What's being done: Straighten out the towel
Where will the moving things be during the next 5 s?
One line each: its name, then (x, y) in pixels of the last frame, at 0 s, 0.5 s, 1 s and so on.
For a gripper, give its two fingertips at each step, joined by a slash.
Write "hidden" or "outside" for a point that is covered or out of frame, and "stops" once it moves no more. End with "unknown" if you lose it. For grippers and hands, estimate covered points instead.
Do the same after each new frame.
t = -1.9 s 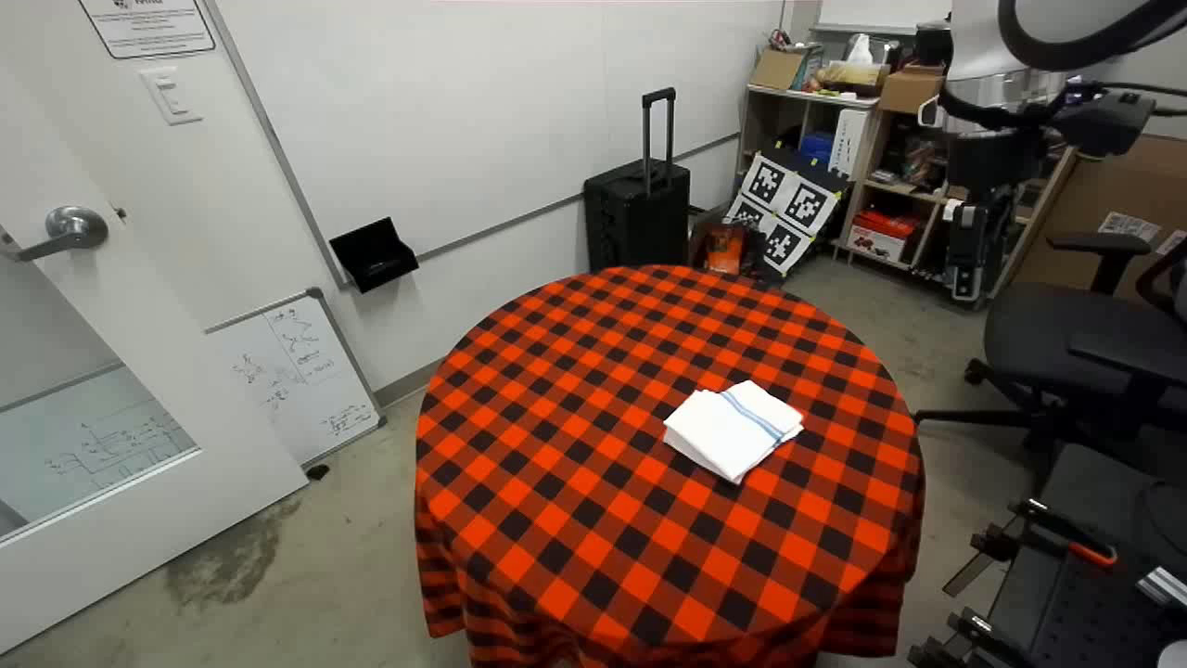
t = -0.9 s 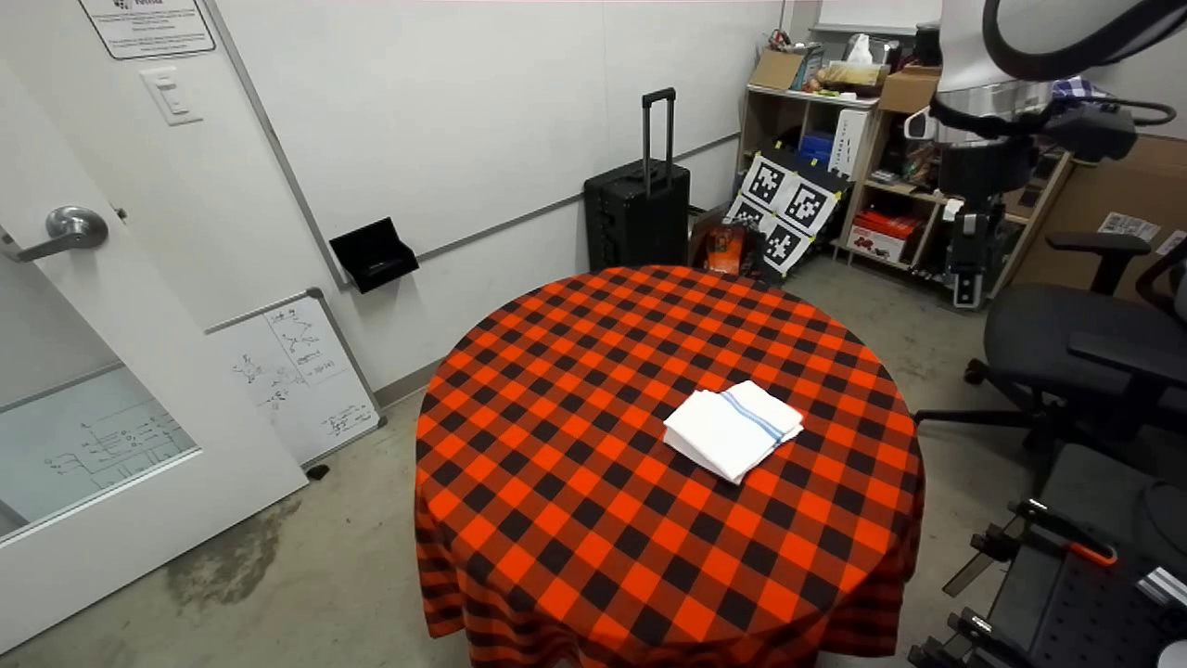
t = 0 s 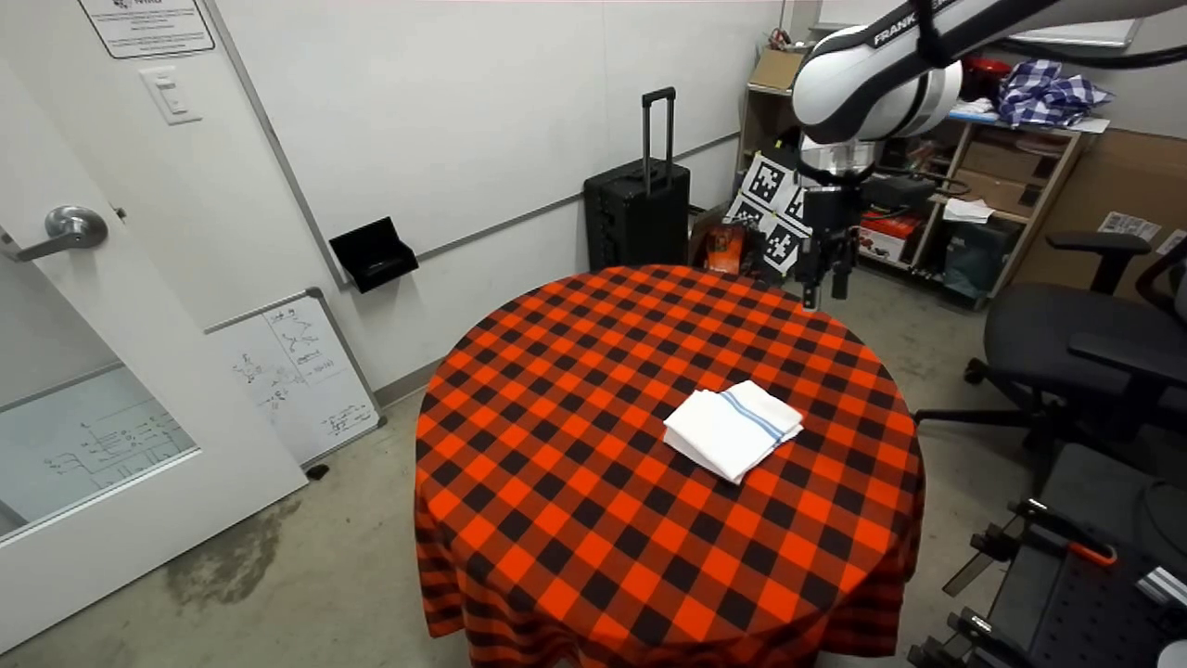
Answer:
white towel with blue stripes: (733, 430) (733, 430) (733, 430) (733, 430) (733, 430) (733, 431) (733, 432) (733, 430) (739, 399) (745, 368) (751, 338)
gripper: (840, 298)/(813, 312) (792, 317)/(765, 329) (778, 332)/(752, 342) (773, 365)/(745, 370) (769, 379)/(740, 383) (768, 394)/(748, 396) (757, 394)/(754, 394) (742, 395)/(741, 395) (750, 331)/(749, 332) (758, 264)/(758, 265) (773, 192)/(772, 193)

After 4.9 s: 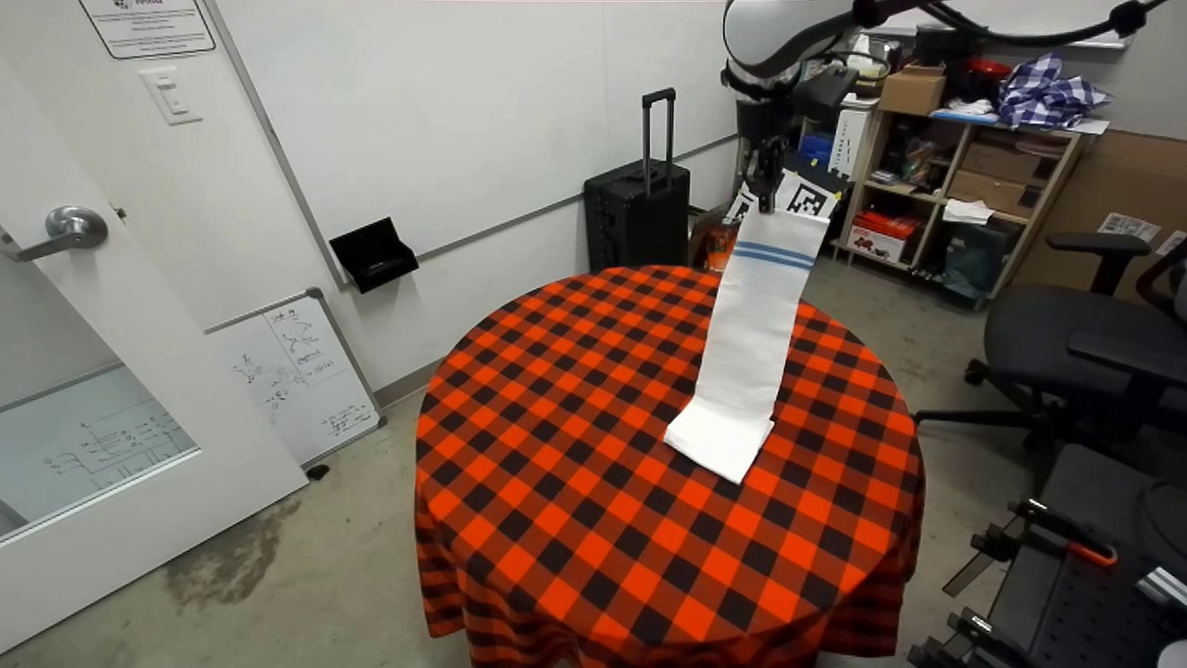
white towel with blue stripes: (749, 345) (756, 317) (762, 289) (780, 250) (813, 200) (819, 189) (815, 185) (836, 156) (890, 136) (903, 164) (856, 229)
gripper: (767, 210)/(766, 211) (789, 161)/(788, 162) (801, 147)/(800, 148) (827, 67)/(826, 68) outside (869, 3)/(868, 5) (848, 21)/(847, 23) outside outside outside (915, 13)/(914, 15)

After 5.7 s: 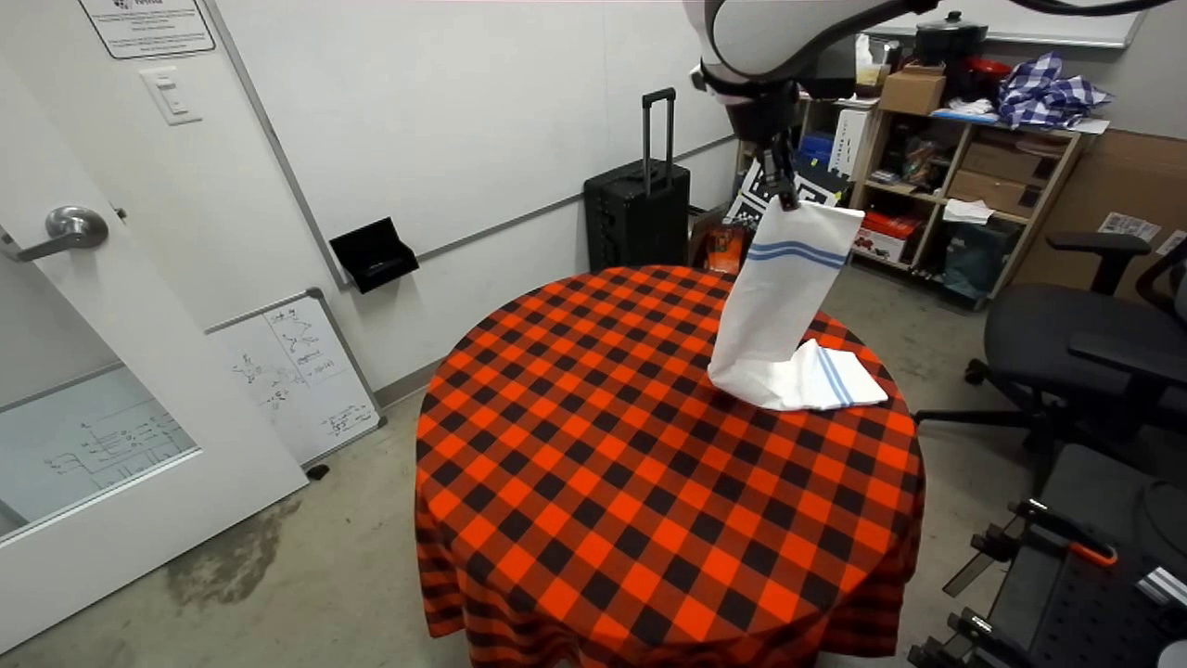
white towel with blue stripes: (786, 325) (775, 337) (764, 349) (751, 360) (740, 370) (735, 378) (727, 384) stops
gripper: (791, 202)/(791, 203) (749, 241)/(750, 242) (717, 265)/(718, 266) (685, 290)/(686, 291) (659, 311)/(660, 312) (625, 319)/(626, 319) (601, 306)/(608, 315) (600, 299)/(619, 327) (648, 273)/(661, 303) (705, 250)/(704, 273) (709, 237)/(694, 248)

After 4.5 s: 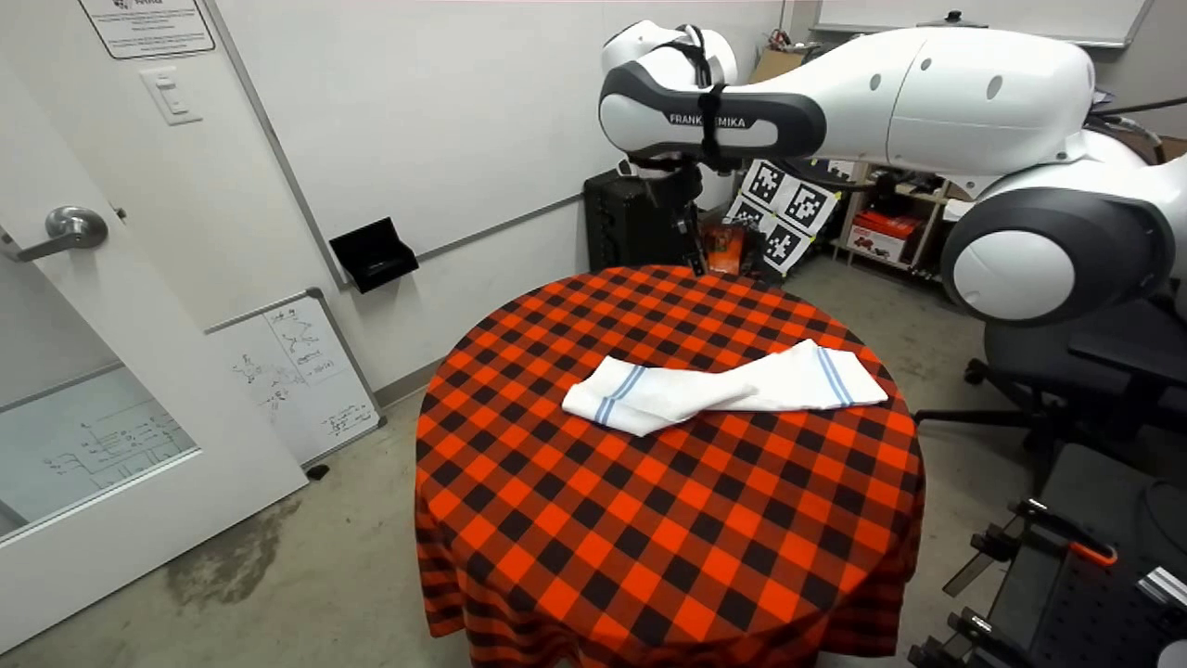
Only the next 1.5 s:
gripper: (702, 250)/(702, 274) (710, 239)/(696, 251) (700, 187)/(675, 193) (702, 173)/(675, 181)

